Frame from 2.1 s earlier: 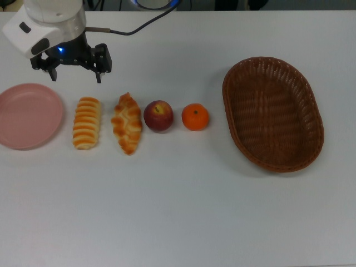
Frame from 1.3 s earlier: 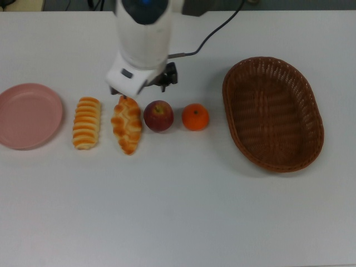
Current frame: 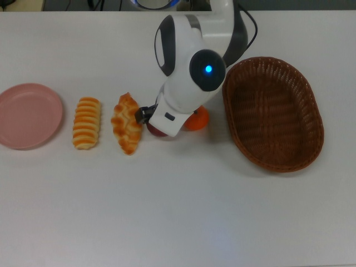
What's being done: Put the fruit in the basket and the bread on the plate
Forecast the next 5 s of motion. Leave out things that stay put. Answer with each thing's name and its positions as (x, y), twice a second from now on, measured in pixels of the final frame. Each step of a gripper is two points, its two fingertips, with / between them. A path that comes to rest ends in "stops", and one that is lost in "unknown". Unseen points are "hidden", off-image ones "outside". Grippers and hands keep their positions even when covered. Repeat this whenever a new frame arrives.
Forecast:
red apple: (161, 121) (236, 105) (260, 107) (256, 112) (254, 110) stops
braided golden bread: (127, 123) (127, 123) (127, 123) (127, 123) (127, 123) (127, 123) (127, 123) (122, 124) (87, 119) (41, 112) (37, 113)
gripper: (144, 120)/(171, 114) (217, 104)/(244, 95) (244, 106)/(265, 97) (239, 104)/(266, 96) (145, 103)/(180, 103) (113, 118)/(145, 119) (116, 125)/(136, 124) (122, 126)/(128, 126) (87, 120)/(94, 120) (23, 106)/(30, 108) (21, 107)/(41, 111)

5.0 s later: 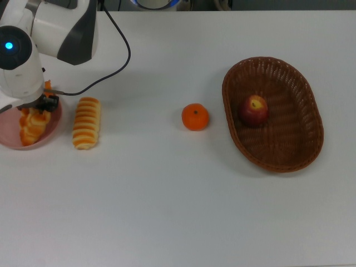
orange: (195, 117) (195, 117) (195, 117) (195, 117) (196, 117) (197, 117) (195, 117) (225, 114) (251, 135) (256, 140) (256, 140)
gripper: (22, 107)/(40, 111) (32, 106)/(70, 111) (133, 112)/(167, 106) (179, 112)/(208, 102) (185, 116)/(212, 107) (186, 116)/(208, 109) (181, 117)/(204, 110) (220, 116)/(246, 107) (245, 140)/(267, 133) (242, 131)/(273, 123) (152, 114)/(187, 115)

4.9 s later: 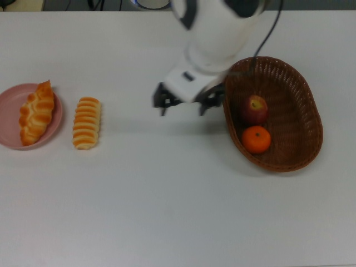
striped bread roll: (87, 123) (87, 123) (86, 123) (75, 122) (33, 105) (6, 97) (11, 111) stops
gripper: (168, 113)/(203, 113) (95, 121)/(129, 123) (74, 127)/(103, 129) (72, 128)/(84, 130) (26, 110)/(36, 113) outside/(1, 103) outside/(7, 105) outside/(22, 108) (39, 79)/(83, 86) (40, 80)/(82, 87) (37, 79)/(80, 86)

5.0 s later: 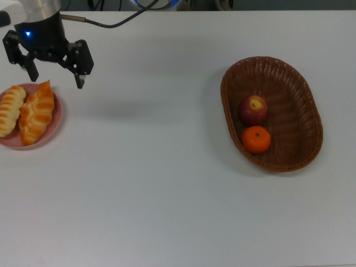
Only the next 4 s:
gripper: (37, 79)/(80, 86) (34, 68)/(78, 76) (34, 68)/(78, 75) (35, 65)/(78, 73) (34, 63)/(78, 70) stops

